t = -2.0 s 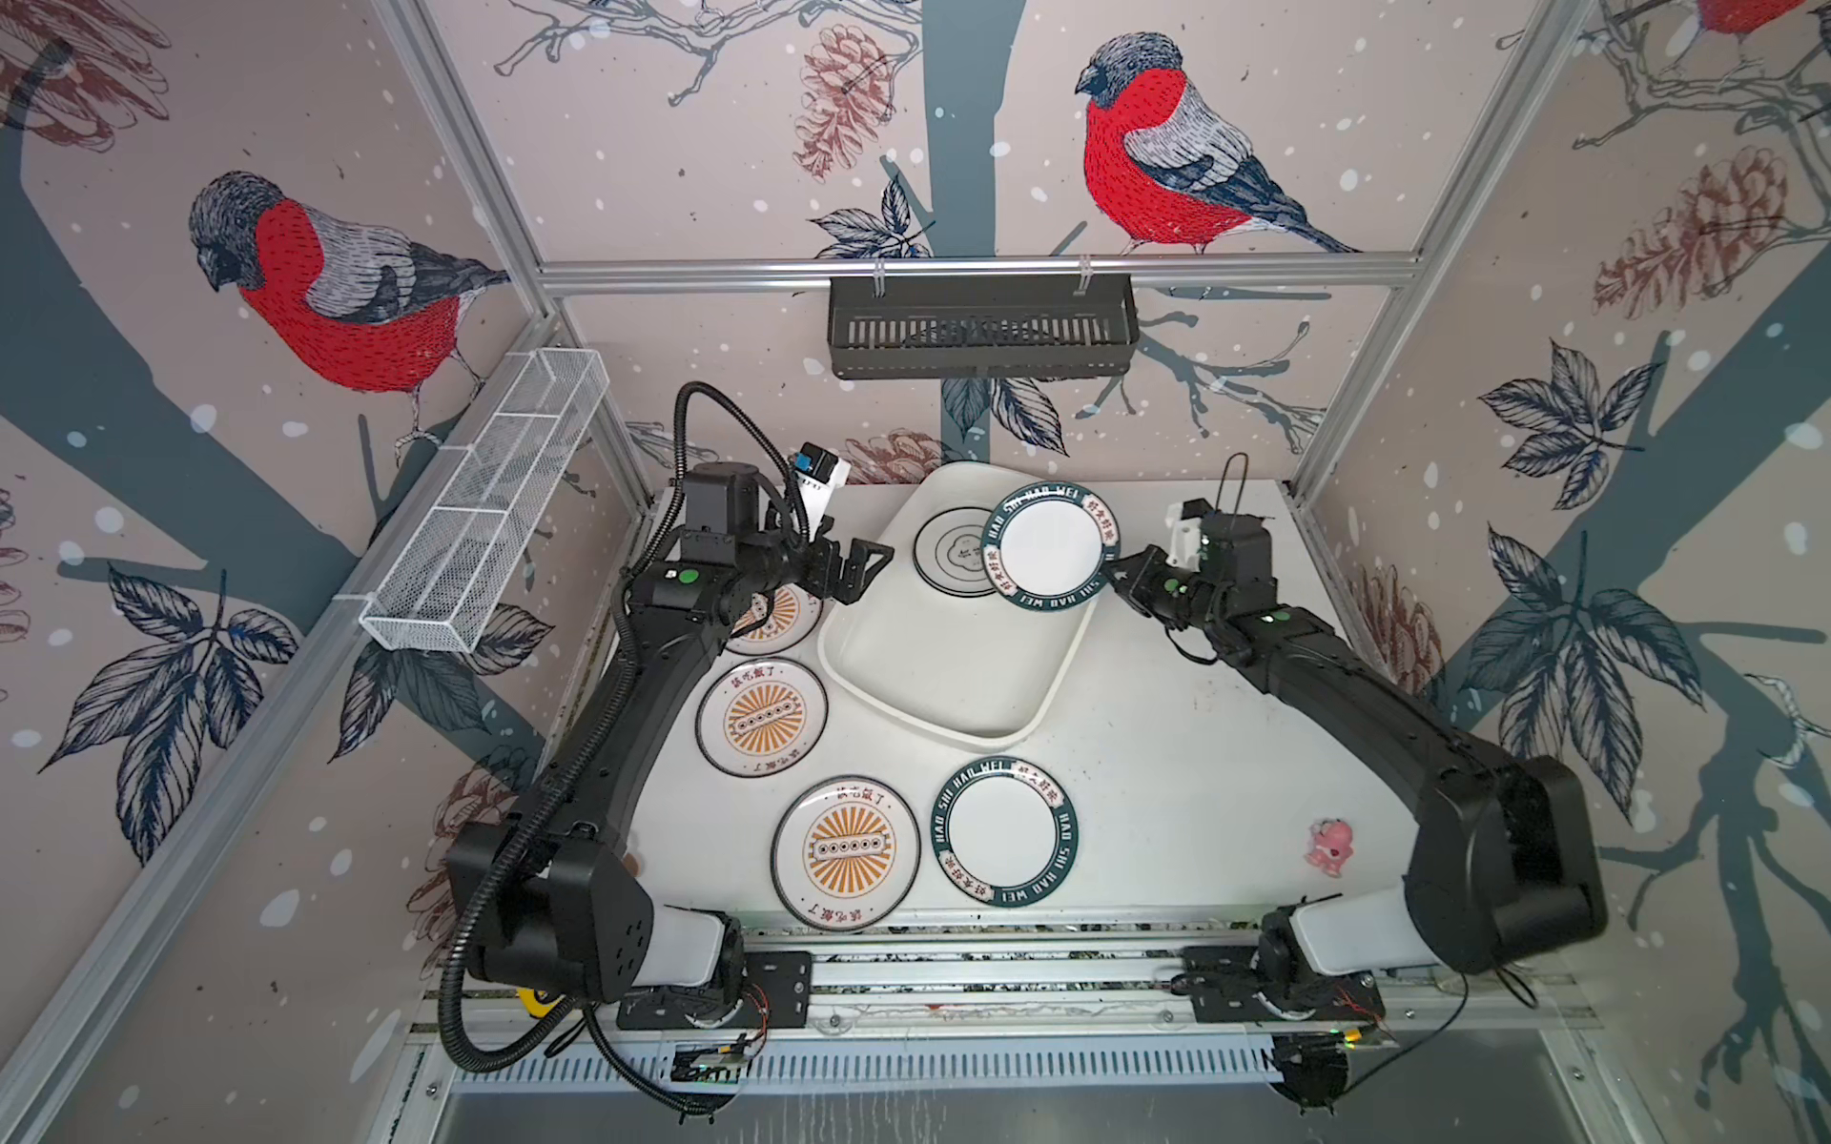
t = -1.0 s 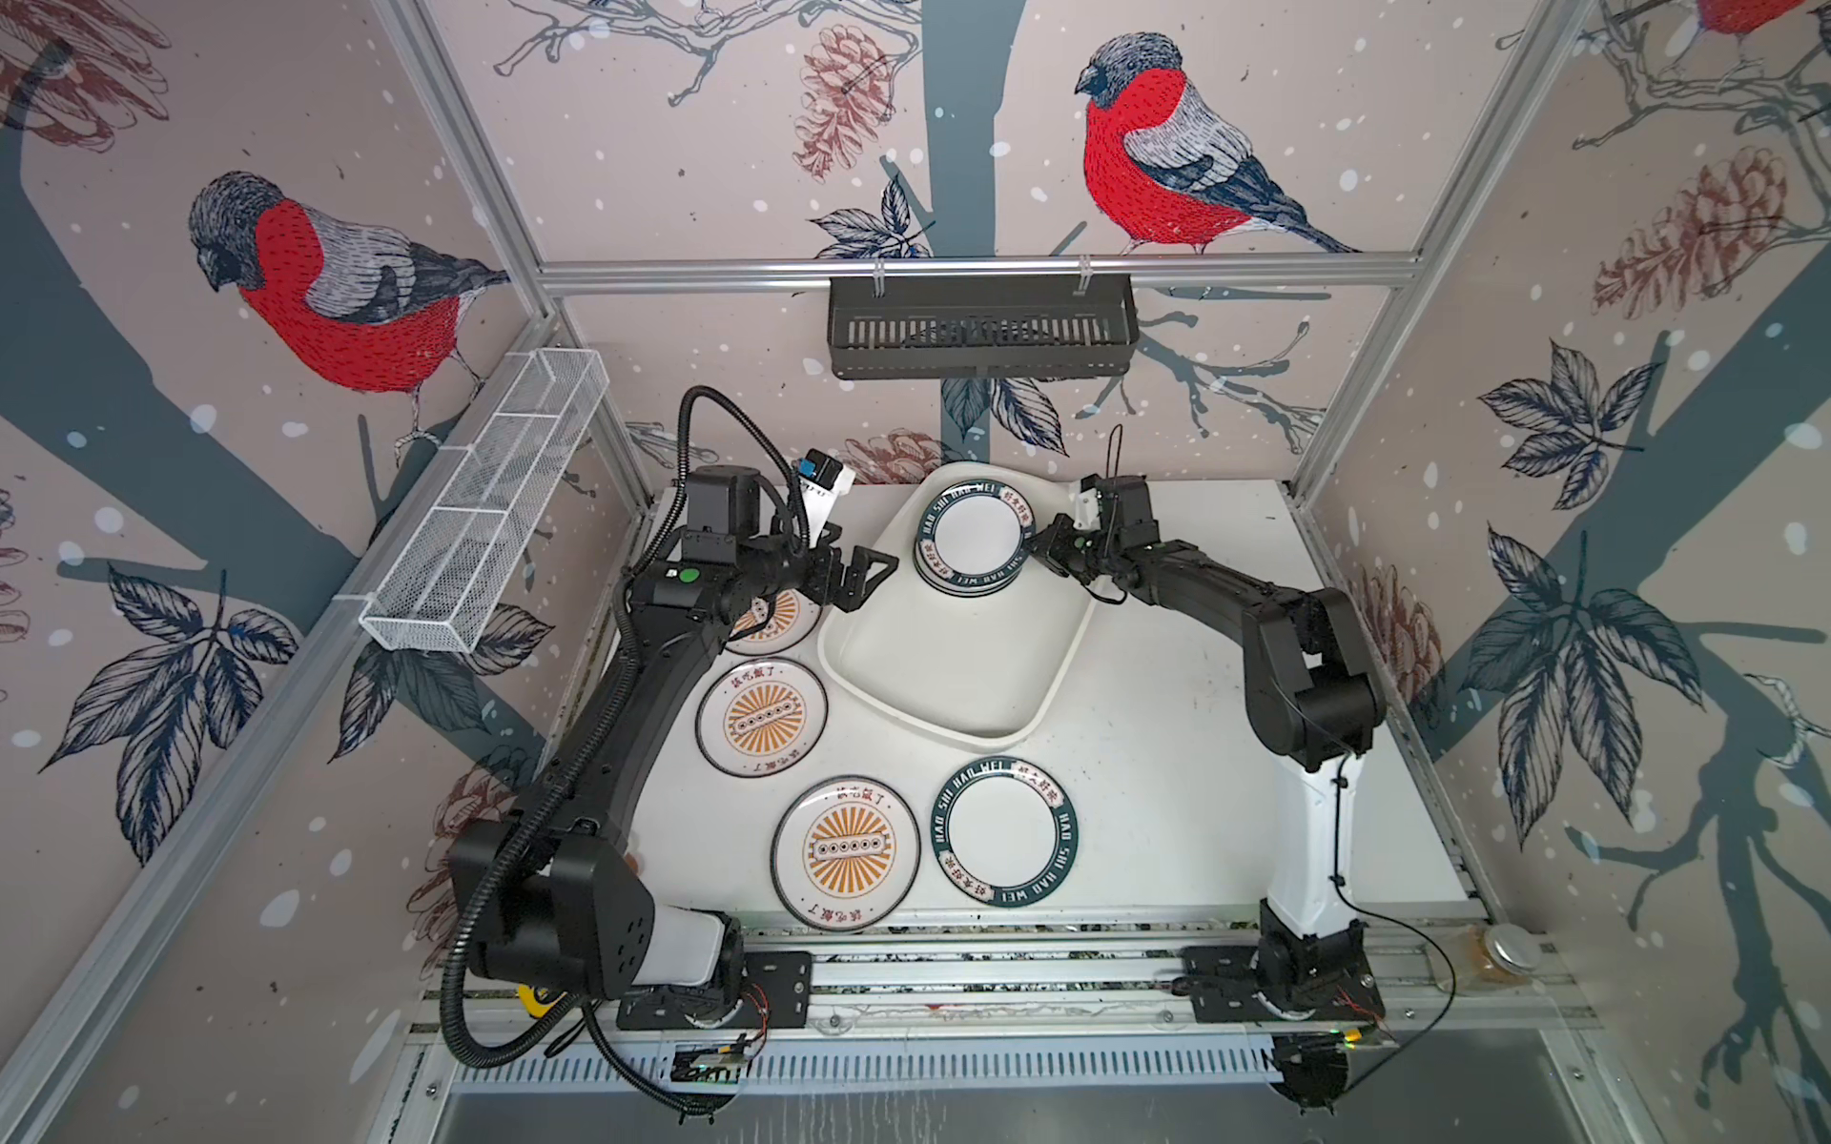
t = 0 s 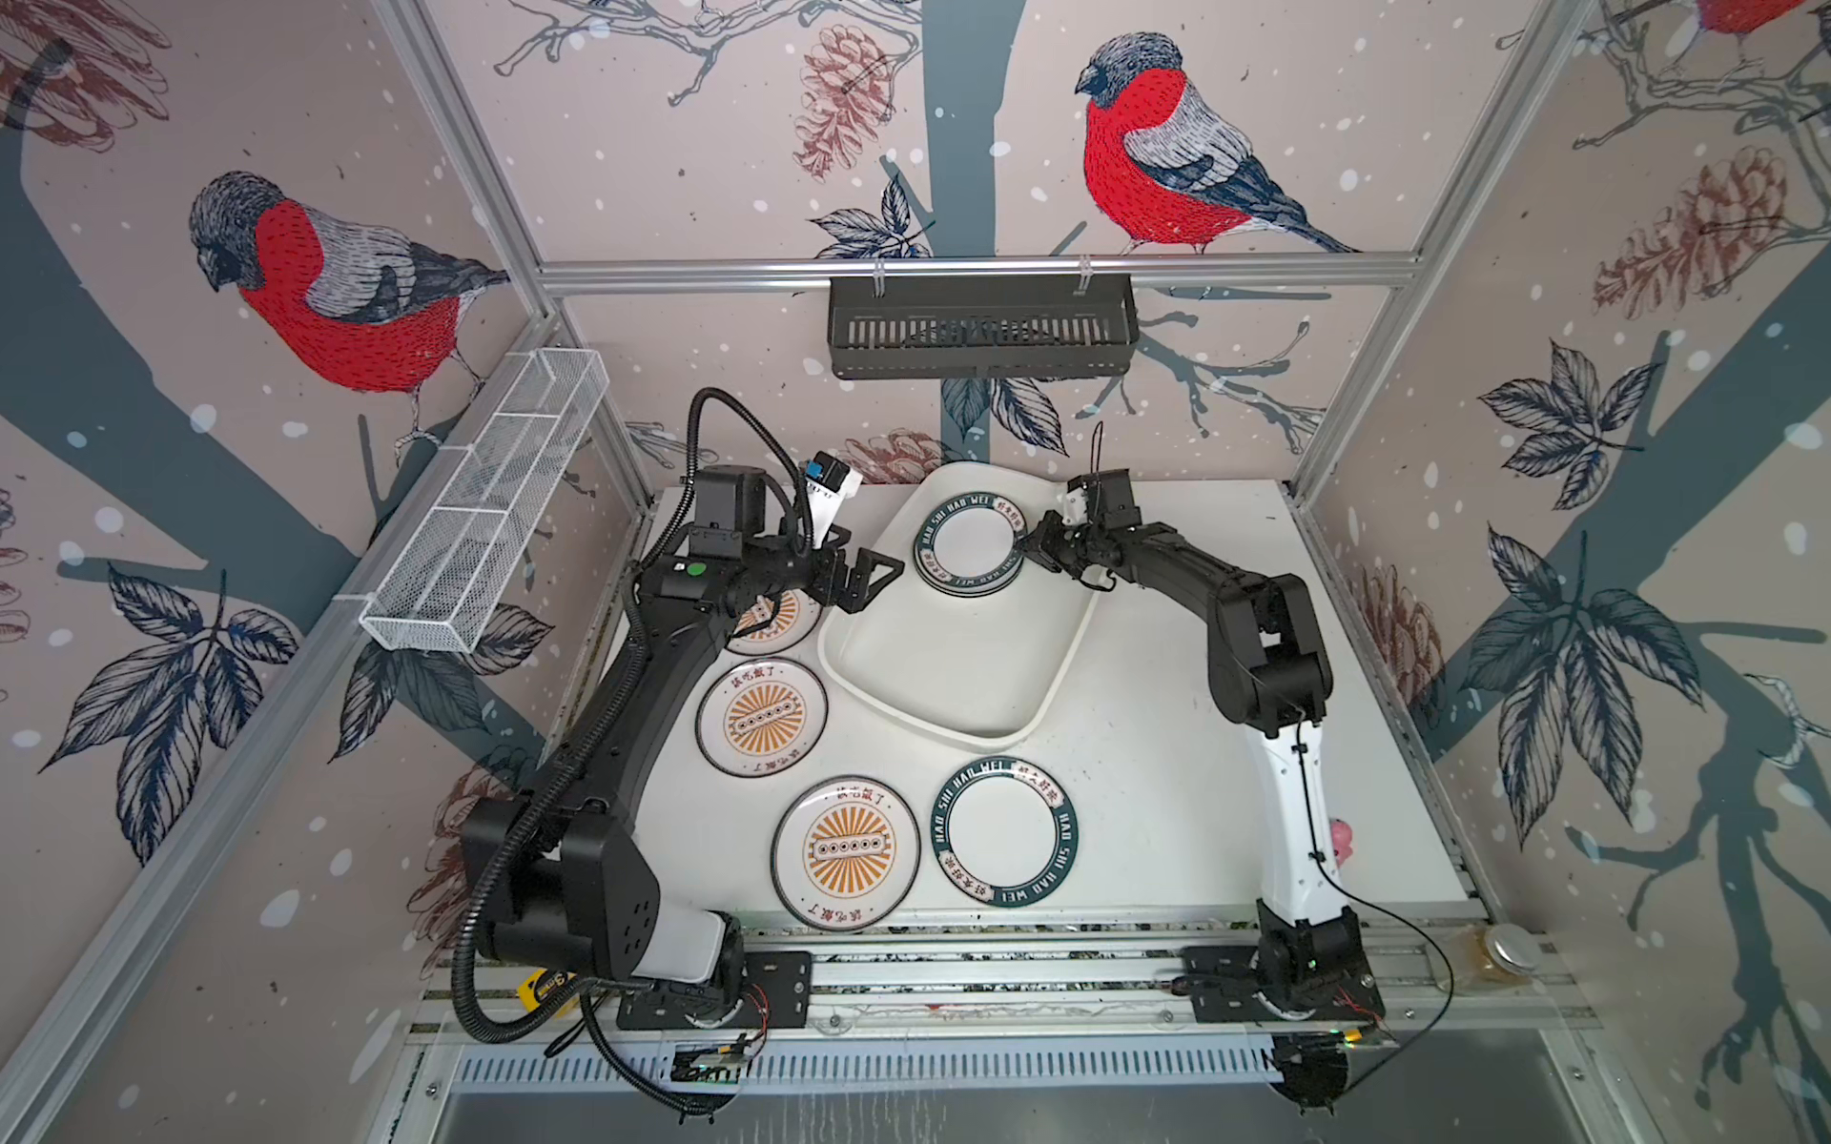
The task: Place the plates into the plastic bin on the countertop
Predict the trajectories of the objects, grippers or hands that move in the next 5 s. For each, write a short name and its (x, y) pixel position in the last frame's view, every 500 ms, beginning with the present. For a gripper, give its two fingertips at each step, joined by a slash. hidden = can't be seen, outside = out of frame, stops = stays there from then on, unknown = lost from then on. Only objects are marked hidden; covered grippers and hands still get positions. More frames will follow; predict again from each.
robot's left gripper: (850, 535)/(901, 566) (853, 533)/(902, 564) (855, 531)/(904, 562) (856, 532)/(904, 563) (852, 528)/(902, 561) (853, 541)/(901, 575) (858, 551)/(907, 584) (856, 572)/(905, 602) (871, 544)/(917, 574) (875, 556)/(919, 588) (886, 557)/(929, 587)
robot's right gripper: (1018, 542)/(1020, 544) (1014, 540)/(1021, 545) (1014, 539)/(1025, 547) (1015, 542)/(1027, 550) (1023, 512)/(1035, 519) (1088, 589)/(1104, 594) (1121, 676)/(1138, 683) (1120, 725)/(1138, 732) (1104, 760)/(1122, 765) (1073, 790)/(1094, 793) (1065, 814)/(1081, 816)

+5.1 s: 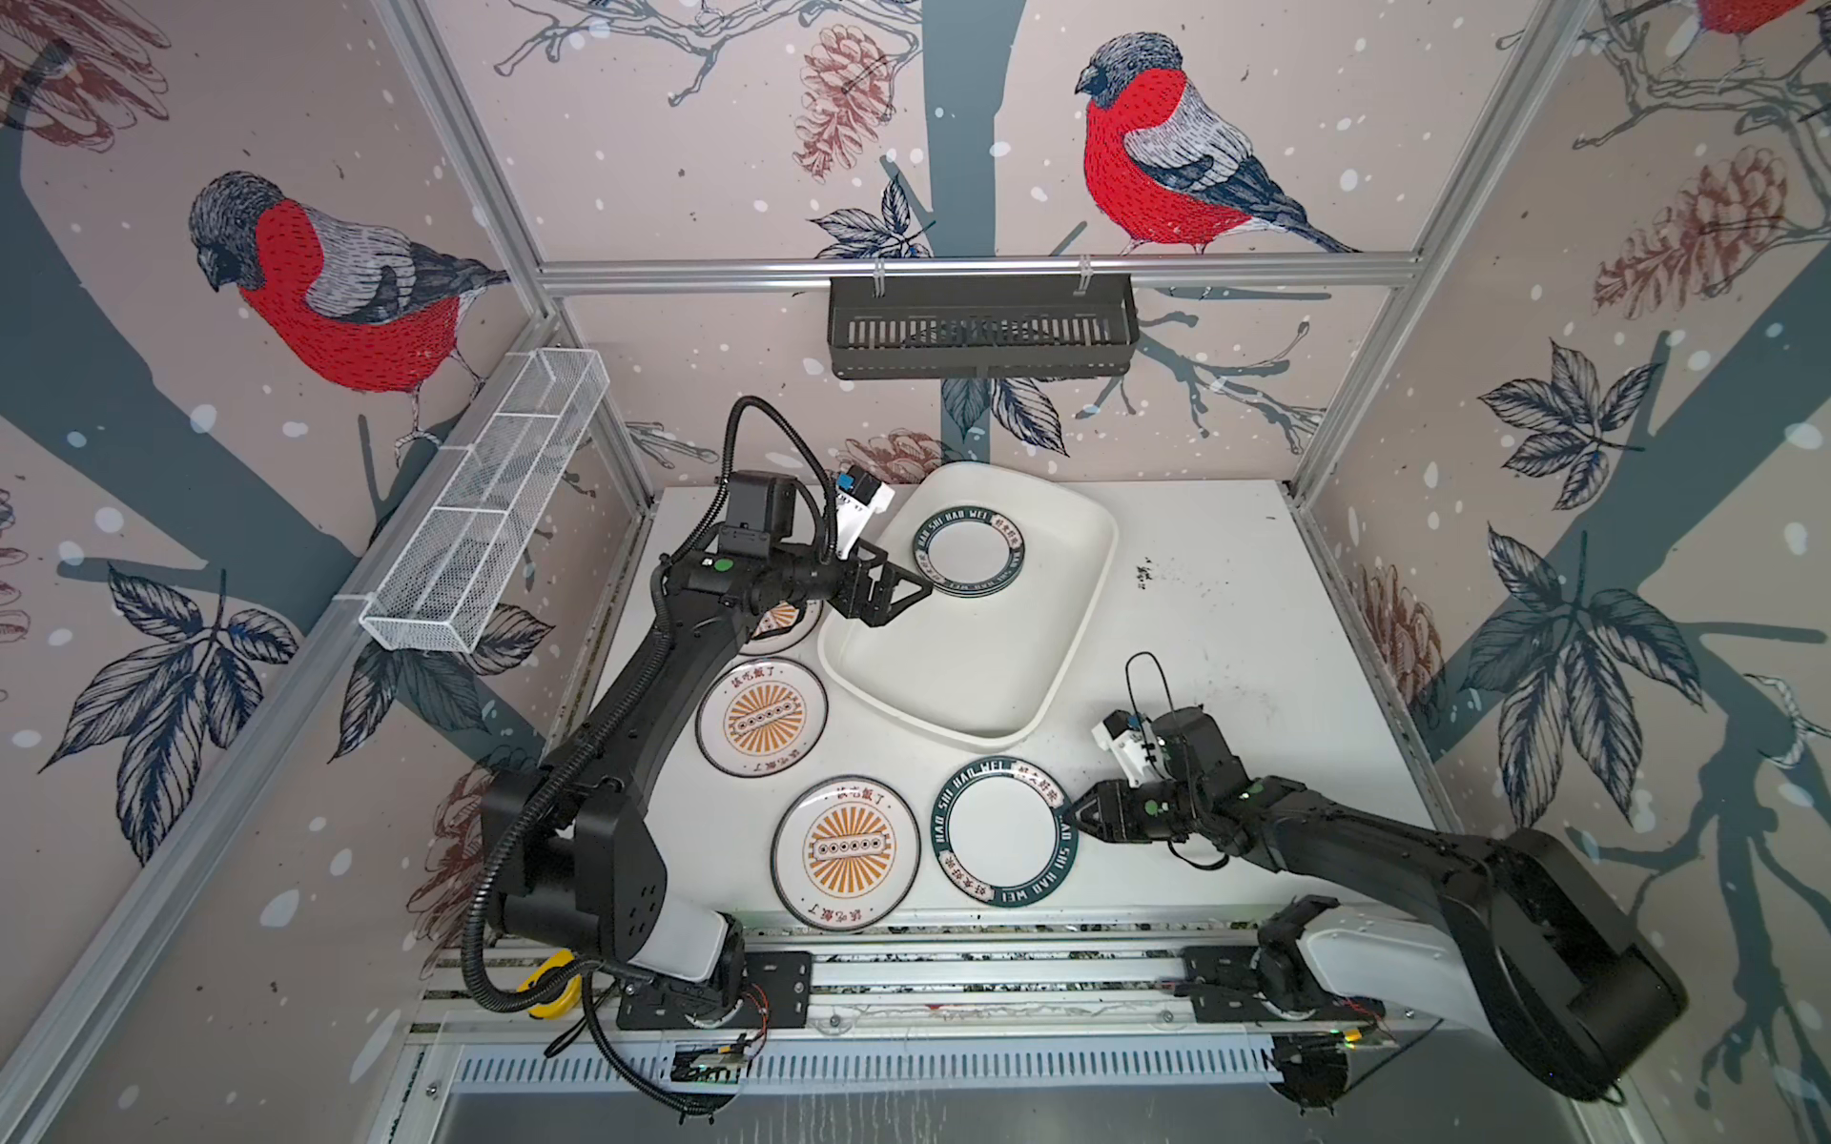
green-rimmed white plate: (1004, 829) (1004, 829) (1004, 829) (1004, 829) (1022, 826) (1046, 808) (1053, 801) (1053, 808) (1048, 823) (1034, 836) (1002, 811)
robot's left gripper: (887, 556)/(930, 587) (888, 554)/(931, 586) (890, 555)/(931, 587) (891, 558)/(932, 590) (891, 557)/(932, 589) (894, 557)/(934, 589) (895, 557)/(936, 589) (898, 556)/(939, 588) (898, 551)/(939, 584) (890, 545)/(934, 578) (852, 524)/(902, 554)
robot's right gripper: (1062, 816)/(1078, 817) (1055, 817)/(1068, 818) (1053, 815)/(1063, 815) (1057, 814)/(1062, 814) (1076, 801)/(1078, 801) (1102, 781)/(1103, 781) (1112, 772)/(1113, 772) (1108, 779)/(1109, 780) (1097, 788)/(1099, 789) (1084, 800)/(1086, 800) (1053, 777)/(1054, 777)

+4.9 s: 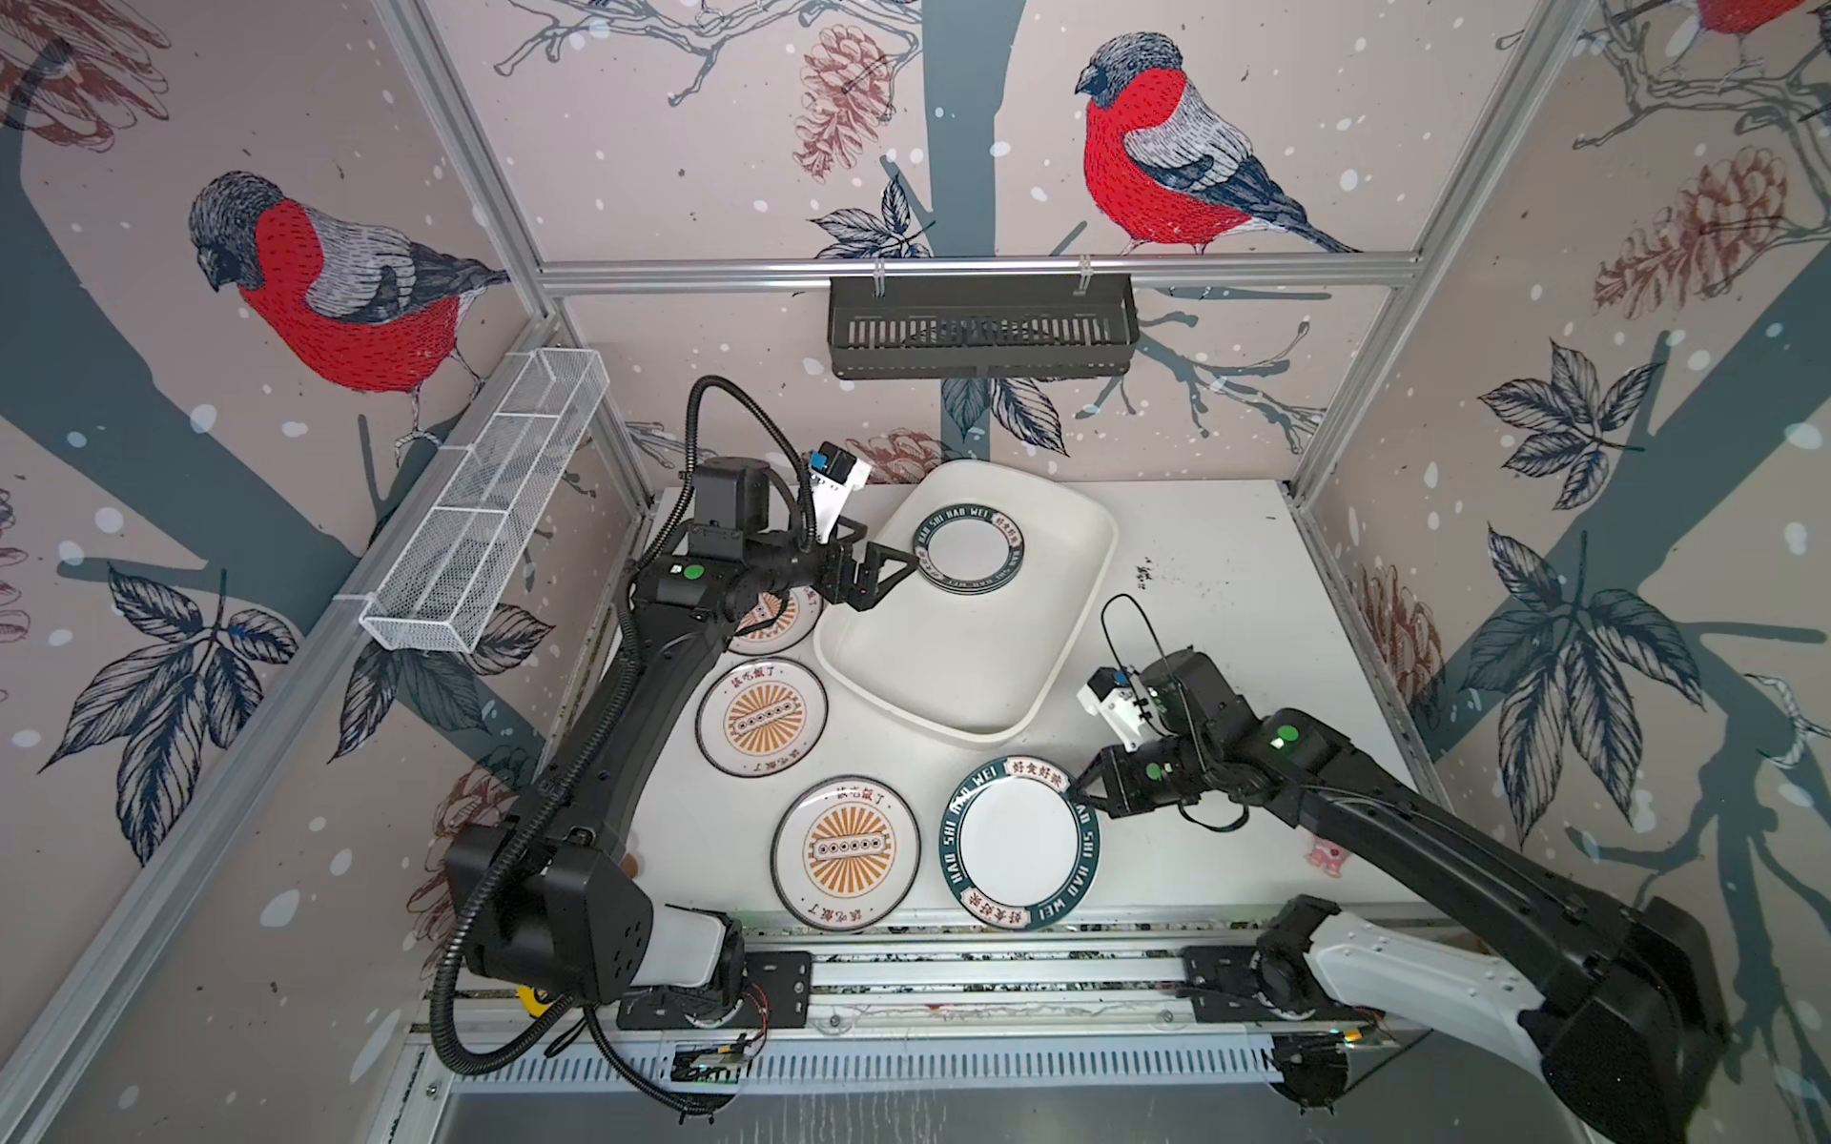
green-rimmed white plate: (1019, 841) (958, 729) (956, 583) (971, 548) stops
robot's right gripper: (1064, 795)/(1066, 795) (1010, 689)/(1011, 689) (1008, 562)/(1009, 562) (1020, 527)/(1021, 528) (1027, 523)/(1028, 523) (1022, 524)/(1023, 525) (1019, 528)/(1023, 530) (1020, 532)/(1027, 537) (1020, 530)/(1030, 536) (1027, 484)/(1041, 489) (998, 646)/(1018, 641)

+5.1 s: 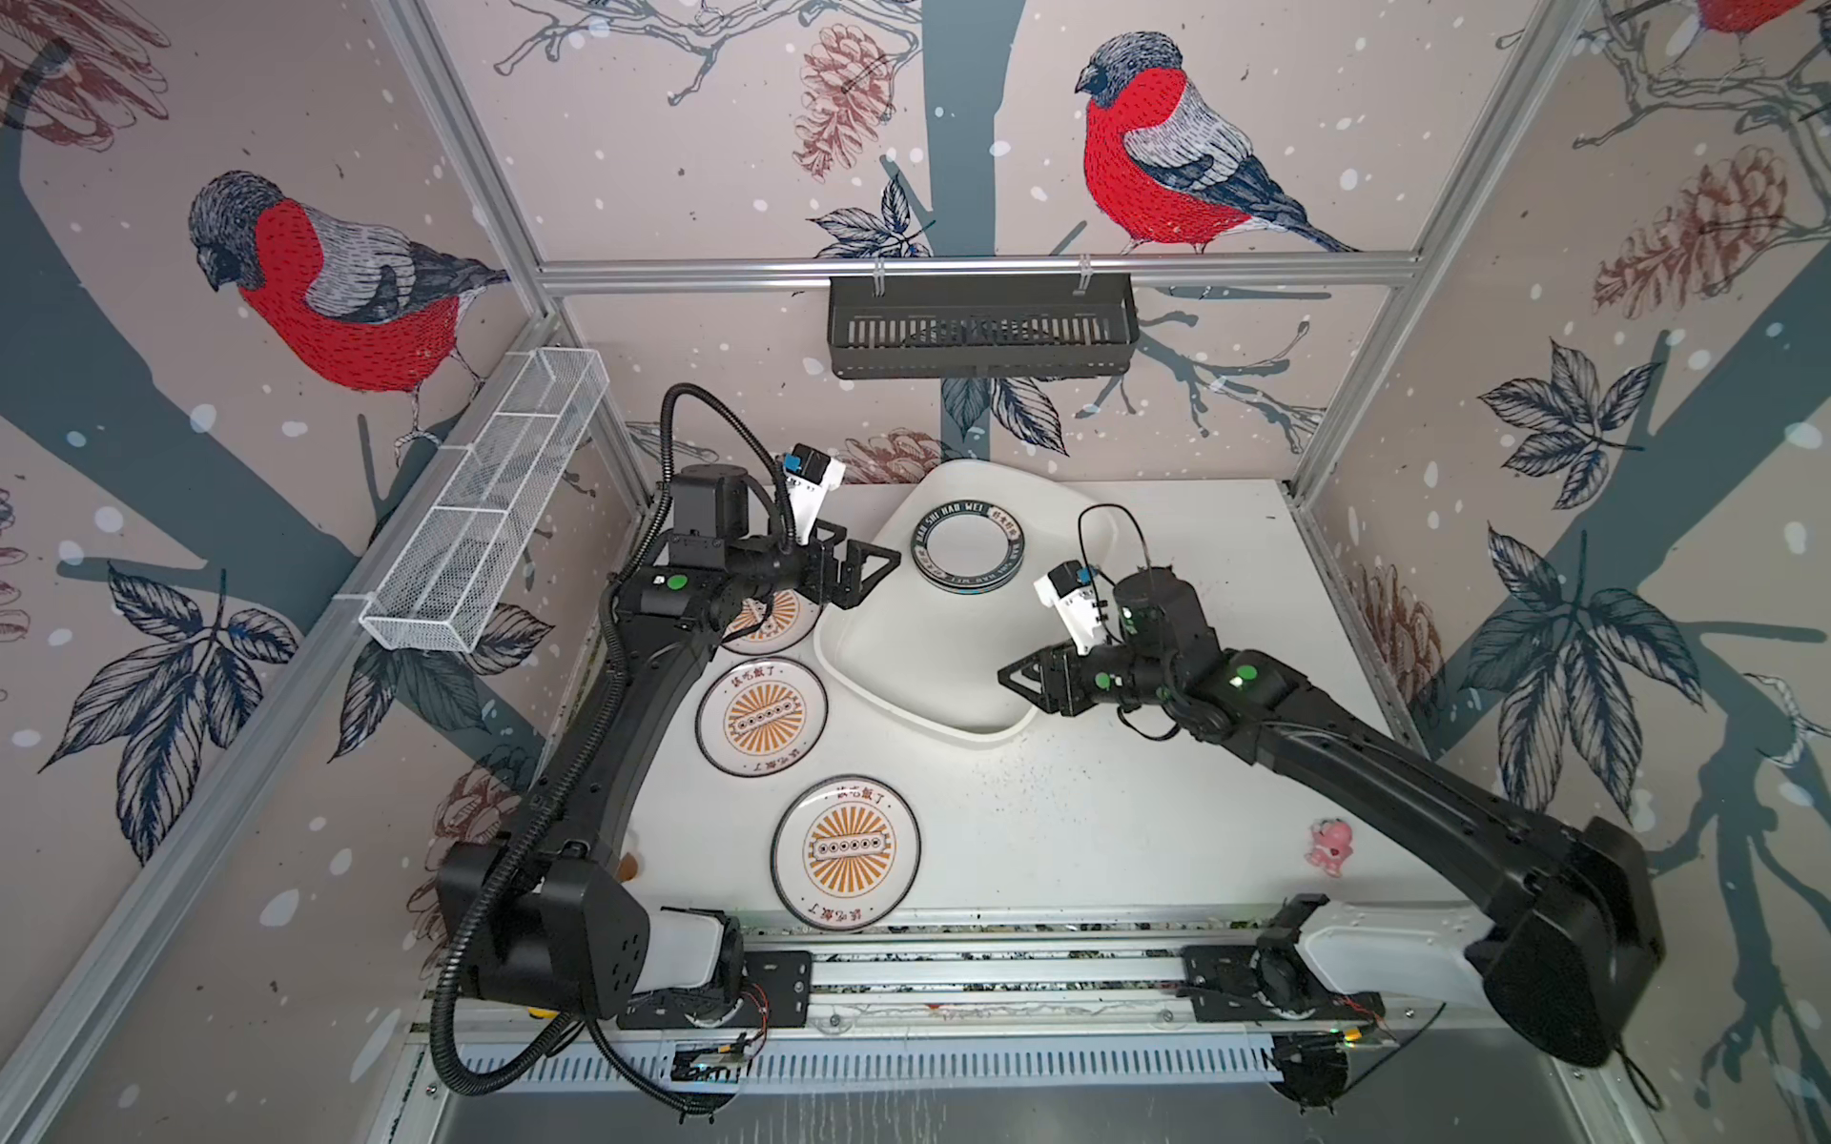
orange sunburst plate: (847, 849) (847, 849) (847, 849) (847, 849) (847, 849) (845, 849) (843, 849) (840, 849) (844, 848) (842, 837) (852, 782)
robot's right gripper: (997, 679)/(1016, 672) (978, 816)/(994, 803) (976, 847)/(994, 837) (938, 868)/(957, 858) (909, 864)/(929, 855) (897, 840)/(914, 835) (892, 827)/(904, 824) (892, 815)/(894, 815) (897, 812)/(899, 812) (897, 804)/(898, 804) (887, 762)/(888, 762)

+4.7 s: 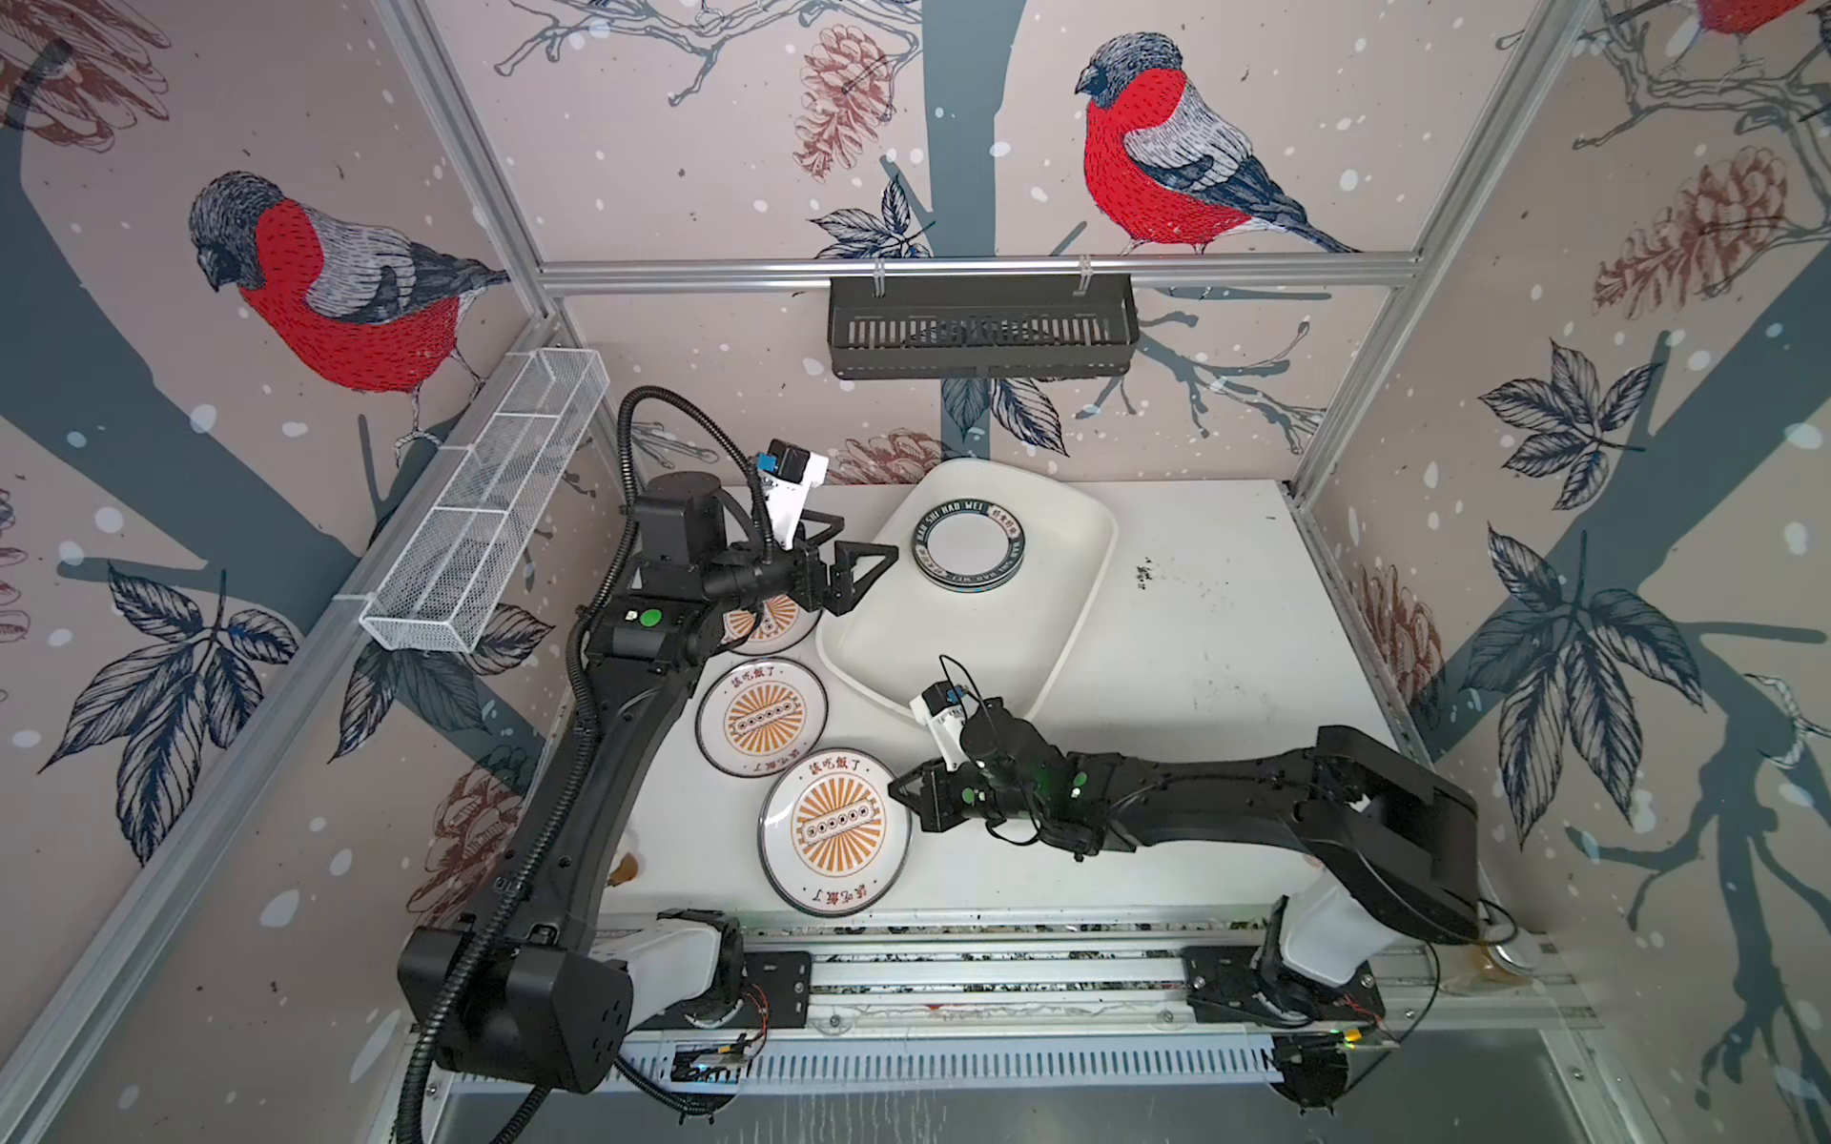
orange sunburst plate: (835, 829) (867, 740) (907, 641) (930, 620) (933, 632) (930, 642) stops
robot's left gripper: (844, 522)/(895, 552) (827, 512)/(884, 544) (821, 521)/(880, 556) (829, 554)/(883, 587) (831, 554)/(884, 586) (828, 561)/(880, 588) (827, 563)/(879, 587) (828, 565)/(879, 585) (808, 570)/(866, 588) (754, 606)/(820, 614) (726, 643)/(782, 648)
robot's right gripper: (887, 791)/(889, 790) (902, 729)/(903, 728) (966, 619)/(967, 619) (988, 591)/(989, 591) (980, 605)/(981, 606) (979, 617)/(980, 617) (976, 618)/(977, 618) (976, 621)/(979, 621) (976, 623)/(982, 624) (975, 614)/(984, 616) (980, 600)/(991, 602)

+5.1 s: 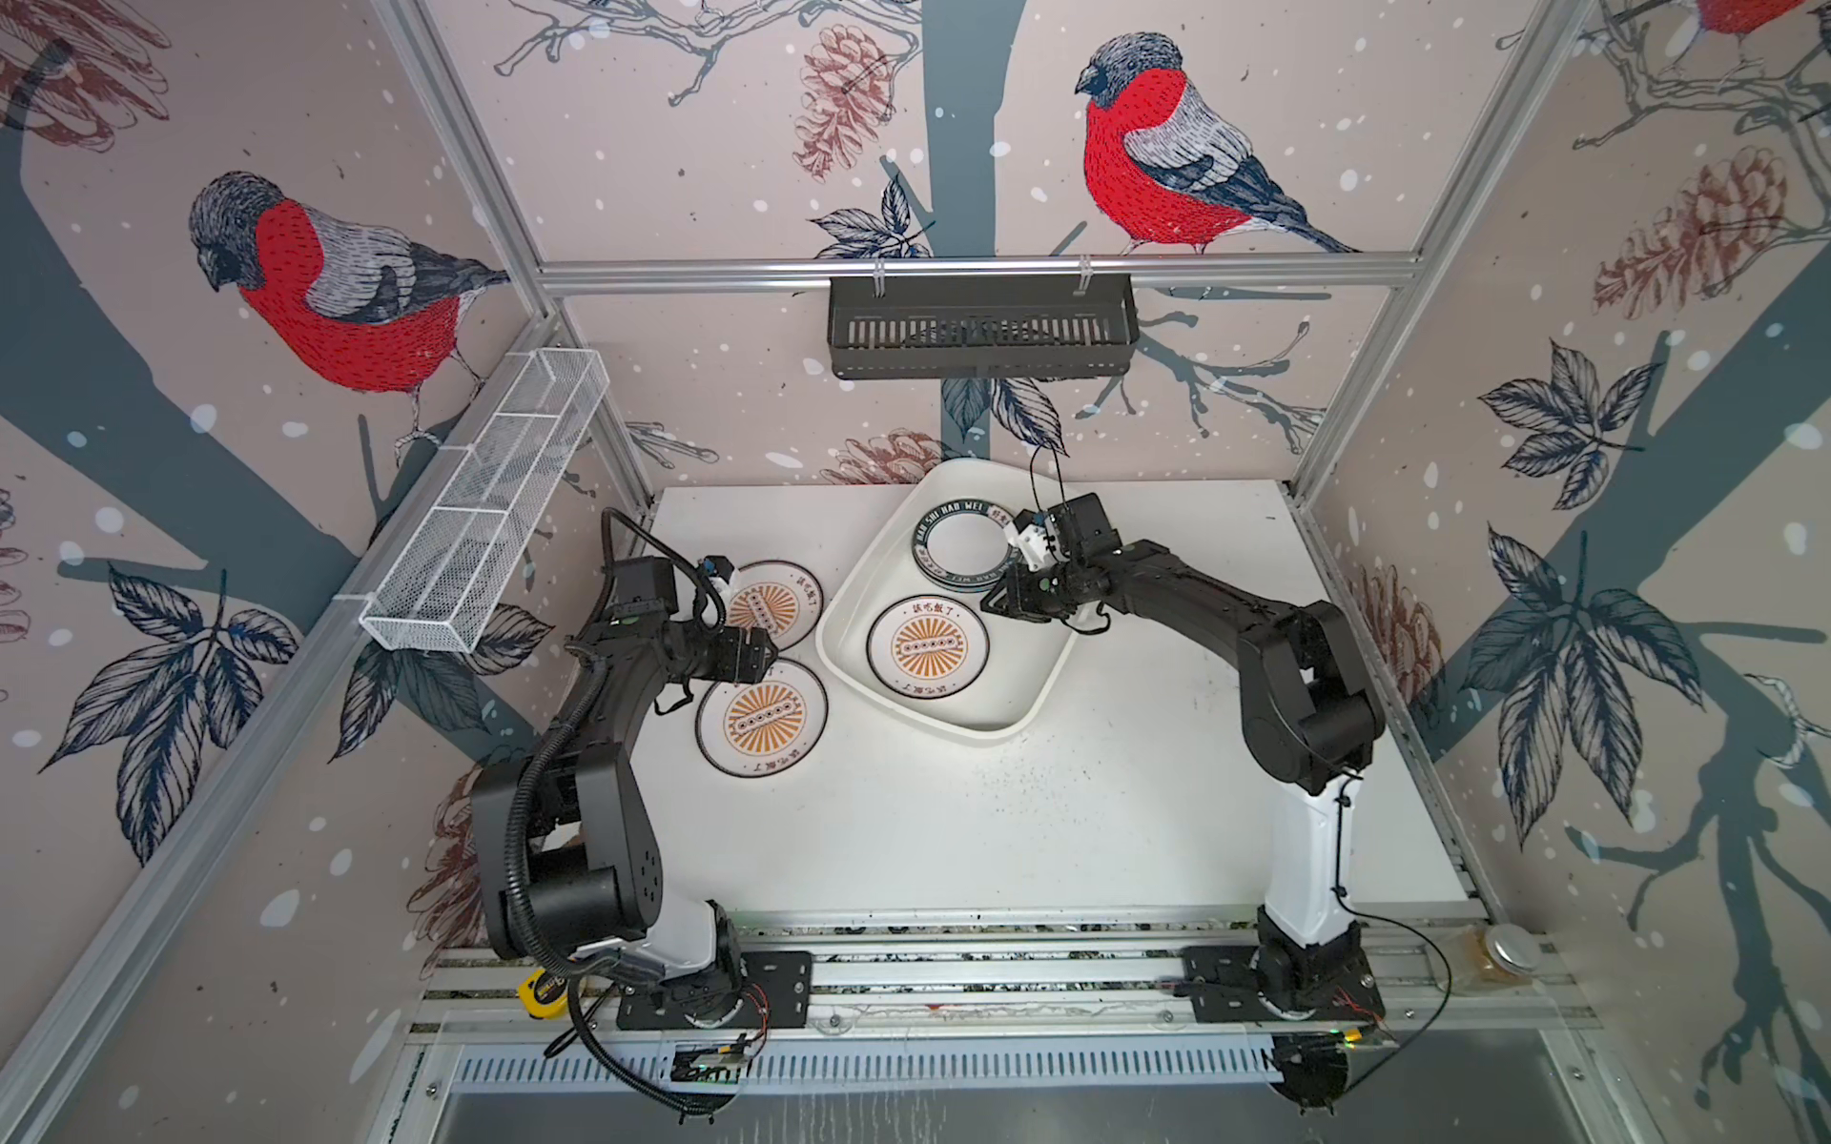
orange sunburst plate: (761, 718) (761, 718) (761, 718) (761, 718) (767, 721) (781, 729) (795, 736) (802, 744) (793, 755) (778, 741) (767, 718)
robot's left gripper: (720, 649)/(775, 654) (692, 683)/(737, 685) (694, 699)/(731, 700) (704, 694)/(734, 696) (722, 691)/(743, 695) (737, 708)/(750, 711) (748, 720)/(760, 721) (750, 730)/(757, 730) (741, 737)/(745, 737) (730, 710)/(732, 710) (721, 684)/(724, 684)

